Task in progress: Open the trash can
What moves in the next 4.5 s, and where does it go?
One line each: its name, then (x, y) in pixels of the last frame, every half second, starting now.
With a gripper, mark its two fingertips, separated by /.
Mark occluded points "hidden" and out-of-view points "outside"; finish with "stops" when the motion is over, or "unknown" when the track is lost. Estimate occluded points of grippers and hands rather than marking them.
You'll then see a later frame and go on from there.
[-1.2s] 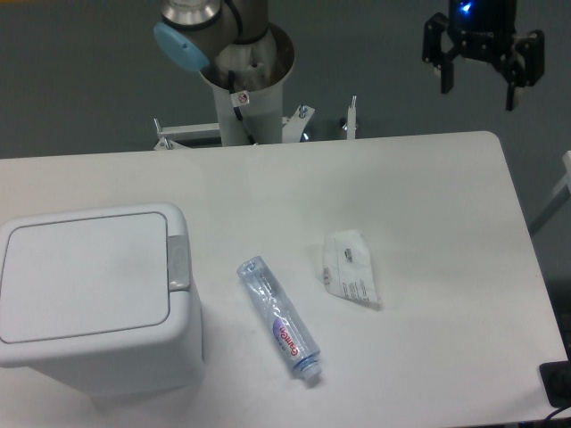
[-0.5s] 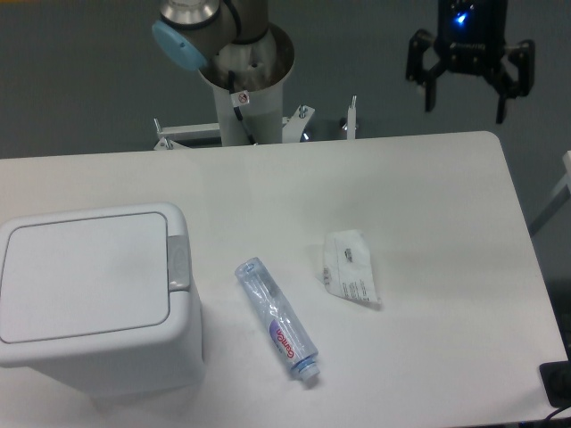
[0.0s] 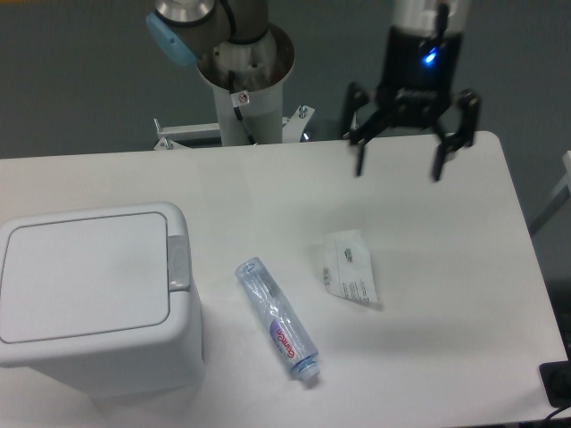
white trash can lid: (85, 277) (85, 277) (85, 277) (85, 277) (85, 277) (85, 277) (85, 277) (71, 275) (45, 272) (20, 269)
gripper: (442, 171)/(370, 168) (313, 264)/(247, 259) (284, 280)/(216, 277) (249, 280)/(182, 275) (243, 279)/(177, 273) (245, 280)/(178, 274) (251, 281)/(185, 275) (252, 282)/(186, 276) (252, 283)/(186, 277) (268, 282)/(197, 275)

